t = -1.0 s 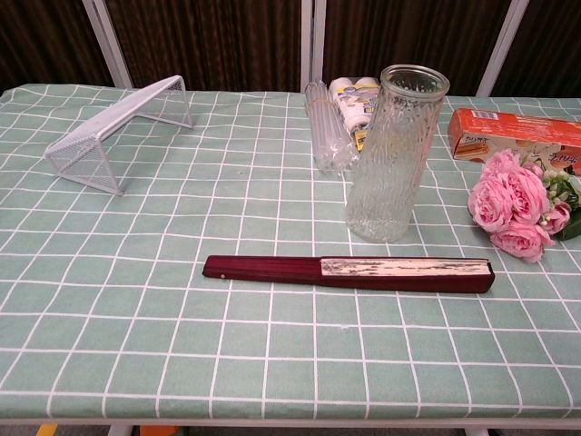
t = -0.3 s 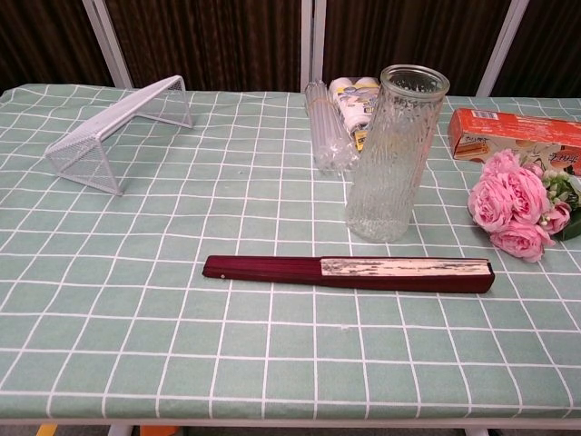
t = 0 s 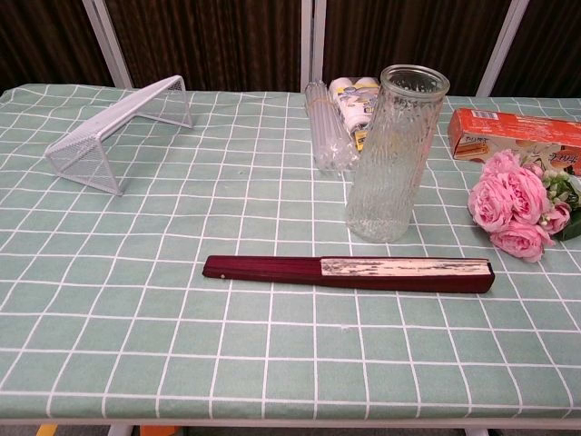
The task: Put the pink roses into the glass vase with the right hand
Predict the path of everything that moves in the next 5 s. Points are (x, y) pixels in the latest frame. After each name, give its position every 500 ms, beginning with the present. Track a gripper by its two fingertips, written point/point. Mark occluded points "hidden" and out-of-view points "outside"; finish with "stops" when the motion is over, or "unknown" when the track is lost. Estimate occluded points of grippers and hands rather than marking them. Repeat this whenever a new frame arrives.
pink rose bouquet: (532, 206) (532, 206) (532, 206) (531, 206) (536, 201) (551, 131) hidden (499, 9) (466, 14) (457, 20) (436, 47)
black robot gripper: outside (559, 129)/(579, 215) (507, 143)/(520, 215) (489, 156)/(505, 213) (502, 158)/(512, 197) outside outside outside outside outside (431, 3)/(430, 23)

